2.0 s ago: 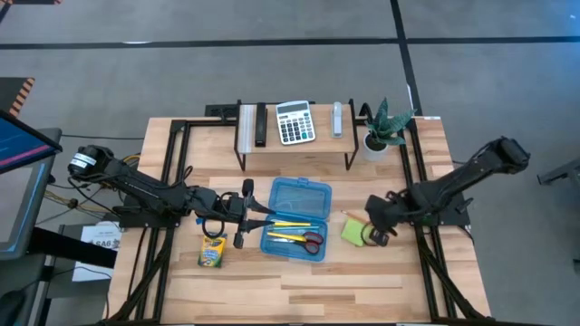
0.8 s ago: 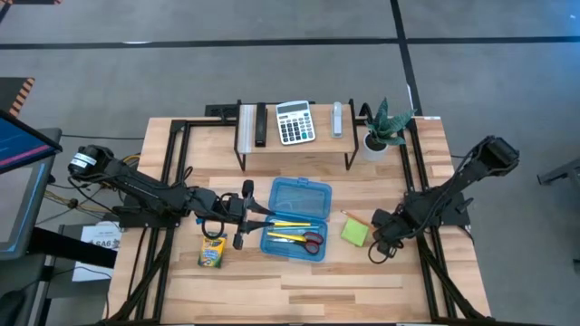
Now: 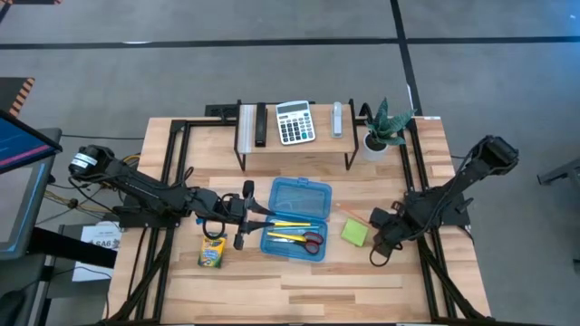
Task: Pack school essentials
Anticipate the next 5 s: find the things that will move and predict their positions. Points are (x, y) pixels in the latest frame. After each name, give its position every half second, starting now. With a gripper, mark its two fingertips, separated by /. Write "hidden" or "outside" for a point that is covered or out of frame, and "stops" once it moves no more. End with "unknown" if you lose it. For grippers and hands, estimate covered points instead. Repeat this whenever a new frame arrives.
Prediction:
orange pencil: (356, 216) (334, 216) (310, 212) (286, 227) (291, 230) stops
robot's left gripper: (276, 216)/(275, 223) (276, 215)/(275, 223) (263, 211)/(263, 219) (255, 218)/(254, 226) (254, 218)/(254, 226) (235, 210)/(236, 216) (209, 213)/(212, 218) (204, 215)/(208, 221) (196, 218)/(203, 226) (202, 219)/(204, 222) (206, 216)/(206, 216)
robot's right gripper: (380, 230)/(380, 230) (364, 230)/(364, 230) (331, 225)/(331, 225) (317, 235)/(317, 235) (322, 237)/(322, 231) (315, 235)/(315, 227) (309, 244)/(309, 236) stops

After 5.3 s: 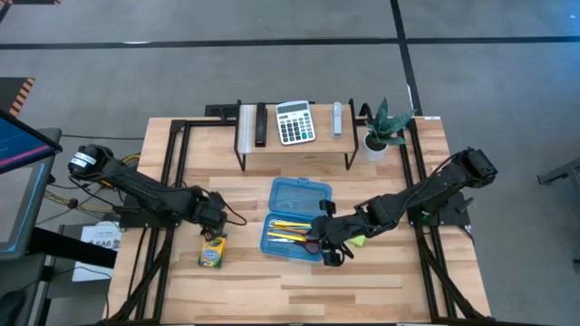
robot's left gripper: (211, 215)/(211, 216) (212, 216)/(212, 217) (213, 208)/(215, 217) (204, 212)/(205, 221) (210, 208)/(210, 217) (223, 206)/(223, 215) (242, 213)/(242, 222) (234, 216)/(234, 225) (231, 210)/(233, 218) stops

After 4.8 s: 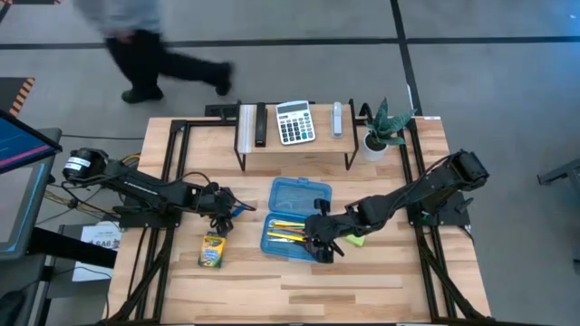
robot's left gripper: (231, 207)/(234, 215) (237, 203)/(240, 210) (239, 200)/(245, 212) (241, 201)/(244, 206) (244, 204)/(244, 204) (244, 204)/(244, 204) (238, 202)/(240, 208) (233, 206)/(236, 213) (236, 208)/(236, 208) (244, 206)/(244, 206) (242, 209)/(242, 209)

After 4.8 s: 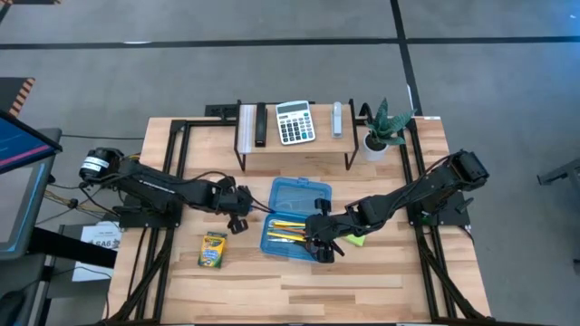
robot's left gripper: (245, 206)/(245, 206) (245, 209)/(246, 215) (244, 203)/(245, 209) (242, 200)/(242, 200) (273, 229)/(273, 229) (285, 233)/(284, 241) (284, 232)/(283, 241) (282, 227)/(281, 235) stops
robot's right gripper: (305, 239)/(305, 231) (305, 239)/(305, 231) (305, 239)/(305, 231) (305, 239)/(305, 231) (315, 233)/(315, 224) (322, 234)/(323, 225) (341, 235)/(342, 227) (349, 241)/(351, 230) (351, 245)/(354, 232) (354, 245)/(357, 232) (356, 240)/(357, 237)

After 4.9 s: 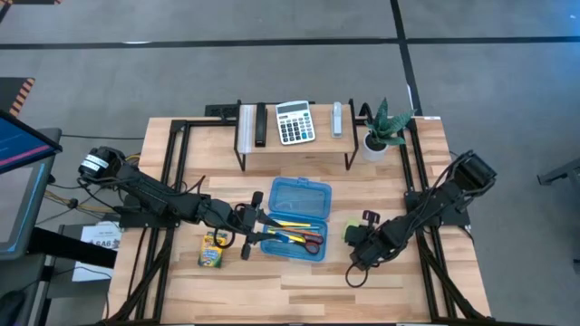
green sticky note pad: (354, 232) (352, 235) (347, 240) (314, 237) (308, 239) stops
robot's left gripper: (282, 228)/(281, 236) (282, 228)/(281, 236) (282, 228)/(281, 236) (283, 226)/(281, 234) (283, 226)/(282, 233) (285, 225)/(284, 233) (275, 225)/(274, 232) (241, 237)/(242, 243) (224, 241)/(226, 247) (220, 246)/(222, 249) (214, 246)/(225, 254)
robot's right gripper: (356, 241)/(358, 235) (355, 241)/(355, 240) (348, 243)/(348, 242) (317, 242)/(317, 241) (313, 248)/(313, 241) (310, 250)/(310, 235) (310, 248)/(309, 233) (309, 247)/(308, 233) (309, 245)/(308, 230) (308, 241)/(306, 227) (306, 234)/(304, 220)

